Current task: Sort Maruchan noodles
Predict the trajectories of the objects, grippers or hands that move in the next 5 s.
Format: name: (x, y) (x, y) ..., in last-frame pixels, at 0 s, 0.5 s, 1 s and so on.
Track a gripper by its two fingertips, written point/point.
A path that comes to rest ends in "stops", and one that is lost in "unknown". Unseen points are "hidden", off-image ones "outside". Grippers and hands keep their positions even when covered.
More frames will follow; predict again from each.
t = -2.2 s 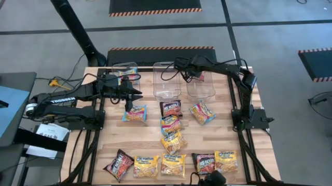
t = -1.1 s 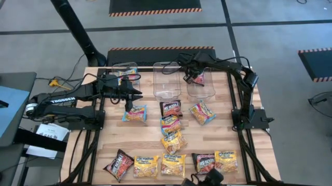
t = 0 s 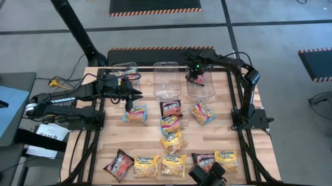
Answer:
robot's left gripper: (142, 93)/(143, 96) (142, 93)/(143, 96) (142, 93)/(143, 96) (142, 91)/(143, 94) (142, 91)/(143, 94) (142, 91)/(143, 94) (142, 91)/(143, 94) (142, 91)/(143, 94) (142, 92)/(143, 94) (142, 92)/(143, 95) (143, 100)/(144, 103)
robot's right gripper: (194, 78)/(199, 74) (195, 79)/(198, 76) (197, 79)/(197, 79) (199, 76)/(199, 76) (202, 70)/(202, 70) (200, 71)/(201, 70) (199, 72)/(203, 68) (200, 74)/(204, 68) (203, 77)/(207, 71) (197, 78)/(201, 72) (196, 90)/(200, 83)

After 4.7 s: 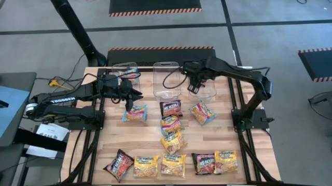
robot's left gripper: (142, 94)/(143, 96) (143, 108)/(143, 111) (145, 117)/(145, 120) (145, 130)/(144, 133) (144, 135)/(143, 138) (145, 142)/(145, 146) (145, 153)/(145, 156) (145, 156)/(145, 160) (145, 160)/(145, 164) (145, 152)/(144, 157) (145, 151)/(145, 156)
robot's right gripper: (195, 82)/(199, 76) (197, 95)/(200, 87) (196, 101)/(199, 94) (193, 101)/(196, 93) stops

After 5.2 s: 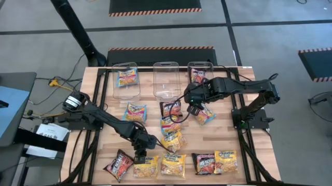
yellow Maruchan noodle packet: (146, 166) (146, 167) (147, 171) (146, 168) (145, 165) (146, 163) (150, 152) (158, 141) (166, 117) (168, 82) (167, 63)
robot's left gripper: (146, 152)/(145, 157) (147, 155)/(146, 160) (146, 159)/(146, 163) (147, 162)/(147, 162) (146, 159)/(146, 159) (147, 156)/(147, 156) (151, 149)/(151, 149) (156, 138)/(156, 138) (164, 114)/(164, 114) (166, 79)/(166, 79) (164, 58)/(164, 58)
robot's right gripper: (191, 102)/(195, 94) (189, 105)/(193, 98) (189, 105)/(193, 98) (189, 105)/(193, 97) (189, 105)/(193, 97) (189, 105)/(193, 98) (190, 105)/(193, 97) (194, 102)/(197, 95) (200, 98)/(203, 91) stops

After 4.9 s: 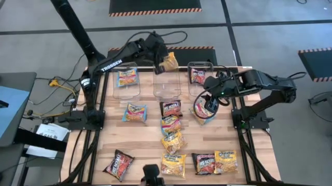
yellow Maruchan noodle packet: (167, 63) (165, 66) (165, 68) (166, 70) stops
robot's left gripper: (164, 59)/(164, 59) (163, 61)/(163, 61) (164, 63)/(164, 63) (164, 66)/(164, 66) (166, 67)/(166, 69) (162, 67)/(163, 69) (159, 70)/(160, 72) (153, 75)/(153, 77) (154, 89)/(154, 92) (152, 99)/(152, 102) (148, 104)/(149, 106)
robot's right gripper: (201, 97)/(204, 89) (199, 98)/(203, 90) (199, 98)/(203, 90) (199, 98)/(203, 90) (199, 98)/(203, 90) (199, 98)/(203, 90) (201, 105)/(203, 97) (206, 121)/(208, 113) (212, 139)/(214, 132) (211, 155)/(212, 147) (207, 165)/(207, 156)

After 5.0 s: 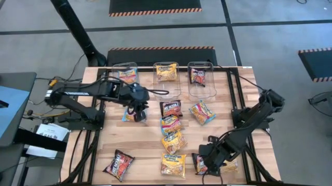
red and black noodle packet: (205, 163) (205, 163) (206, 163) (209, 165) (208, 164) (205, 159) (202, 132) (200, 100) (199, 75) (199, 74) (199, 79)
robot's right gripper: (207, 165)/(207, 156) (206, 168)/(206, 160) (205, 166)/(205, 157) (206, 165)/(206, 158) (203, 160)/(203, 160) (201, 153)/(201, 153) (201, 134)/(201, 134) (197, 100)/(197, 99) (202, 69)/(202, 69) (200, 68)/(200, 68) (199, 73)/(199, 73)

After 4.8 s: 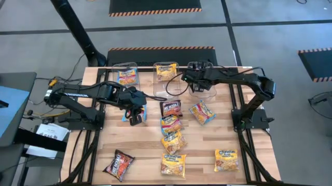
red and black noodle packet: (199, 78) (199, 80) stops
robot's right gripper: (200, 72)/(200, 72) (199, 75)/(199, 75) (198, 77)/(198, 74) (199, 78)/(199, 74) (198, 78)/(199, 75) (196, 81)/(197, 77) (196, 92)/(197, 89) (199, 94)/(200, 91) (199, 85)/(200, 82) (200, 88)/(201, 85) (196, 86)/(197, 83)

